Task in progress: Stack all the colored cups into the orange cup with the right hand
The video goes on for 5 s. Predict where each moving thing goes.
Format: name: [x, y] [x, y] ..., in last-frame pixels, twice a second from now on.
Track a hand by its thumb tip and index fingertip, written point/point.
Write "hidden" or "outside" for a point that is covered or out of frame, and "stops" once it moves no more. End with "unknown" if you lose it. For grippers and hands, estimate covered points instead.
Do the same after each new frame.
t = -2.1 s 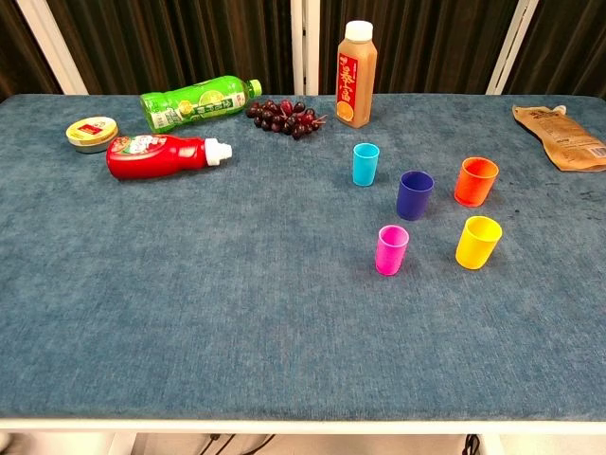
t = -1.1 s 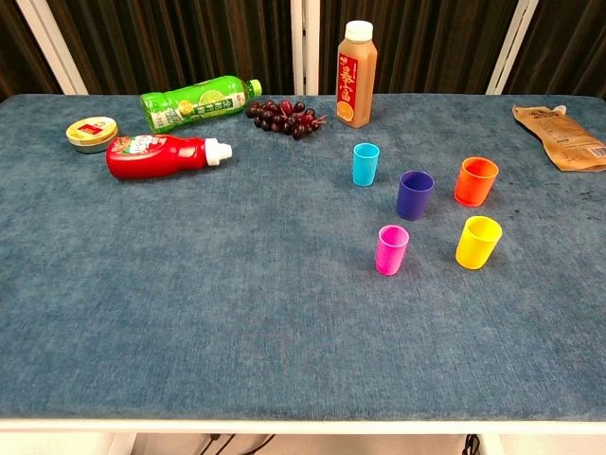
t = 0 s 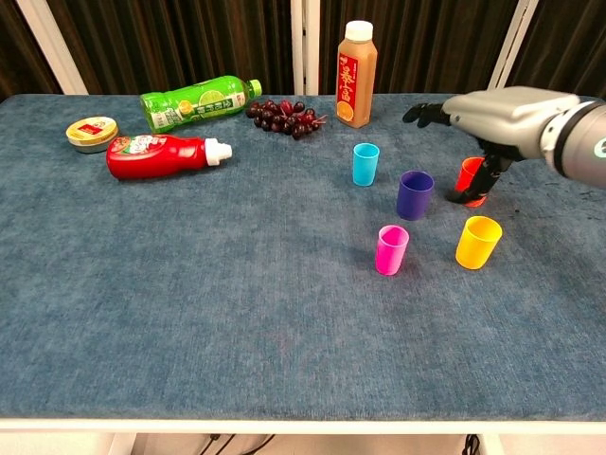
dark blue cup: [414, 195] [414, 195] [414, 195] [417, 194] [452, 144] [492, 143] [486, 164] [476, 180] stops
five-fingered robot hand: [449, 196]/[419, 125] [436, 215]/[414, 156] [427, 208]/[401, 167] [423, 202]/[406, 175] [459, 153]/[445, 123] [499, 151]/[483, 122] [515, 164]/[488, 112] [553, 165]/[510, 65] [517, 262]/[483, 195] [494, 256]/[463, 207] [488, 249]/[463, 214]

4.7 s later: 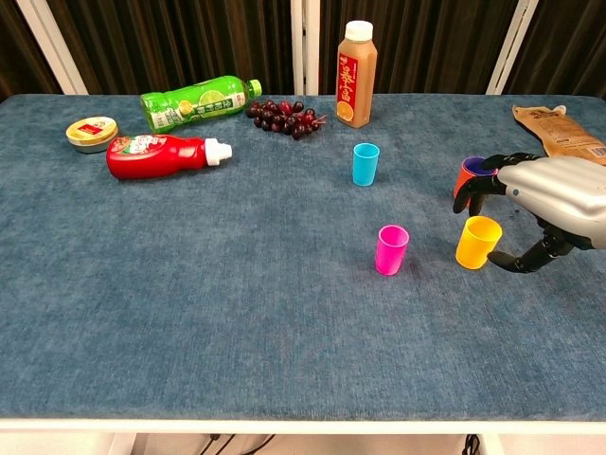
yellow cup: [478, 242] [480, 234] [486, 184] [490, 147] [484, 162] [476, 177] hidden hidden hidden hidden [476, 177]
light blue cup: [365, 164] [365, 164] [365, 164] [365, 164] [365, 164] [365, 164] [365, 164] [365, 164] [364, 163] [375, 133] [464, 129]
five-fingered robot hand: [490, 256]/[456, 210] [487, 245]/[467, 216] [491, 193]/[476, 165] [493, 154]/[482, 127] [484, 160]/[473, 125] [435, 147]/[426, 91] [383, 163]/[378, 116] [367, 175]/[360, 137] [364, 169]/[356, 143] [373, 137]/[367, 111] [465, 132]/[454, 108]

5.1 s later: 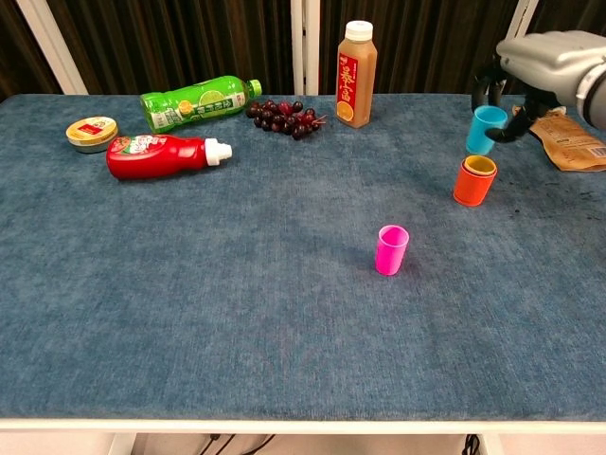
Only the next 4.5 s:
light blue cup: [486, 130] [485, 152] [475, 176] [475, 176] hidden [475, 176] hidden [475, 176] stops
pink cup: [391, 250] [391, 250] [391, 250] [391, 250] [391, 250] [391, 250] [396, 238] [447, 137] [482, 128] [483, 147]
five-fingered robot hand: [488, 133]/[475, 110] [487, 155]/[474, 134] [479, 145]/[460, 83] [445, 209]/[401, 143] [413, 248]/[372, 198] [398, 260]/[367, 225] [400, 250]/[380, 224] [450, 149]/[436, 121] [481, 136]/[472, 113] [482, 155]/[472, 133]

